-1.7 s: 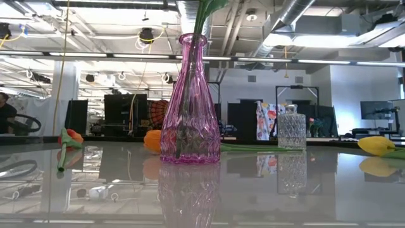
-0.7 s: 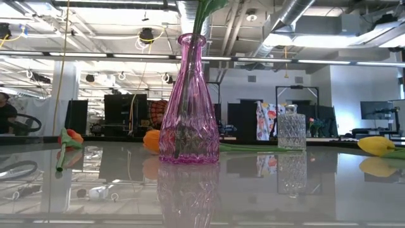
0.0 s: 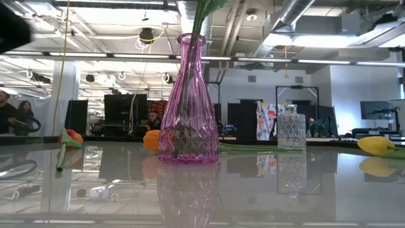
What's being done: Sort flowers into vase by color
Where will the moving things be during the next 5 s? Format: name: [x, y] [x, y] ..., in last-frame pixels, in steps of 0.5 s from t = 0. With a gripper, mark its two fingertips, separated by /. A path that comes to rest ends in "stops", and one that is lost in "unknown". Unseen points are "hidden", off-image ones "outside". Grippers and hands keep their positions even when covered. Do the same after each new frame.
dark pink flower: hidden hidden hidden [111, 54] hidden hidden hidden [189, 5] [193, 8] [201, 19] [212, 30]
robot's left gripper: outside outside outside [32, 70]/[32, 70] outside outside outside [205, 5]/[205, 5] [204, 5]/[204, 5] [200, 20]/[201, 17] [191, 7]/[193, 0]
robot's right gripper: outside outside outside outside outside outside outside [231, 4]/outside [225, 22]/[219, 8] [219, 34]/[219, 34] [261, 30]/[261, 30]

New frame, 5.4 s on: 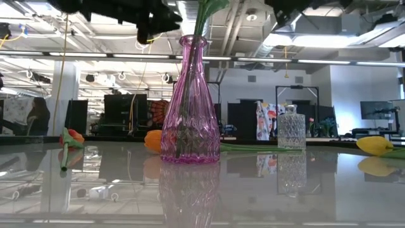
dark pink flower: hidden hidden hidden [244, 6] [246, 6] hidden hidden [179, 10] [181, 10] [184, 6] [185, 17]
robot's left gripper: [180, 24]/[183, 18] outside outside outside outside outside outside outside outside outside outside
robot's right gripper: outside outside outside outside outside/[227, 1] outside/[265, 22] [279, 35]/[268, 54] [282, 26]/[269, 47] stops

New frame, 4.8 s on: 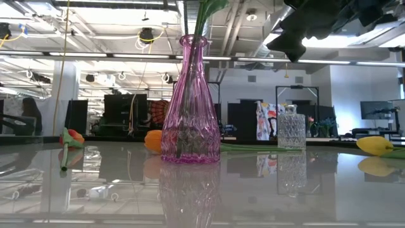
dark pink flower: [185, 11] [185, 24] [184, 37] [184, 47] stops
orange tulip: [218, 145] [218, 145] [218, 145] [218, 145] [218, 145] [218, 145] [218, 145] [231, 119] [251, 74] [271, 30] [267, 43]
robot's left gripper: outside outside outside [171, 7]/outside [139, 53]/[132, 50] [147, 52]/[145, 47] [144, 60]/[143, 56] stops
robot's right gripper: [280, 26]/[267, 47] [280, 26]/[267, 47] [280, 27]/[268, 47] [283, 31]/[270, 51] [270, 67]/[258, 81] [248, 131]/[240, 129] [244, 159]/[239, 157] [241, 114]/[241, 114] [247, 50]/[247, 50] [271, 36]/[271, 36] [267, 45]/[267, 45]

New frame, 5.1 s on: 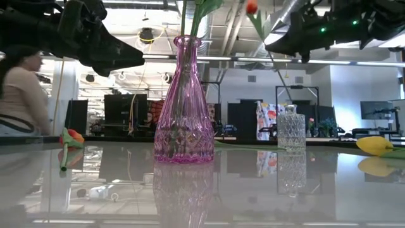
orange tulip: [266, 46] [261, 59] [265, 65] [270, 72] stops
yellow tulip: [387, 149] [387, 149] [387, 149] [387, 149] [387, 149] [387, 149] [387, 149] [383, 147] [350, 116] [286, 21] [288, 34]
robot's left gripper: [144, 61]/[143, 56] [144, 61]/[143, 57] [144, 62]/[142, 58] [144, 62]/[142, 58] [144, 64]/[142, 60] [143, 67]/[141, 63] [142, 69]/[140, 65] [142, 70]/[140, 66] [142, 73]/[140, 69] stops
robot's right gripper: [266, 48]/[266, 48] [262, 61]/[262, 61] [274, 76]/[275, 77] [299, 81]/[299, 85] [361, 55]/[359, 78] outside outside outside outside [290, 32]/[290, 32] [288, 34]/[288, 34]

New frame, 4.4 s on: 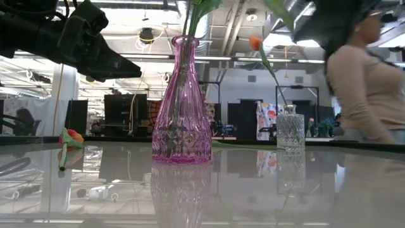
yellow tulip: [286, 19] [288, 31] [290, 43] [294, 56] [305, 67] [315, 70] stops
robot's left gripper: [141, 73]/[140, 70] [141, 75]/[139, 72] [141, 76]/[139, 73] [140, 76]/[139, 73] [141, 76]/[139, 73] [141, 76]/[139, 73] [141, 76]/[139, 73] [140, 78]/[138, 76] [140, 78]/[138, 76] [139, 81]/[137, 79] [139, 81]/[137, 79]
robot's right gripper: [294, 41]/[294, 41] [289, 29]/[289, 29] [286, 44]/[286, 44] [287, 67]/[288, 68] [303, 70]/[307, 77] [350, 21]/[351, 45] outside [251, 81]/[251, 92] [210, 115]/[217, 116] [217, 134]/[224, 133] [220, 138]/[227, 137]

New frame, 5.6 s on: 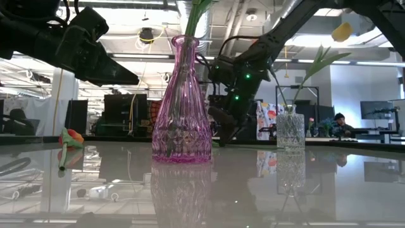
yellow tulip: [228, 145] hidden hidden [272, 18] [276, 36] [277, 50] [277, 63] [277, 76] stops
robot's right gripper: [219, 144]/[219, 144] [184, 102]/[184, 102] outside outside [275, 38]/[275, 38] [277, 47]/[277, 47] [271, 58]/[273, 59] [280, 40]/[284, 43] outside outside outside

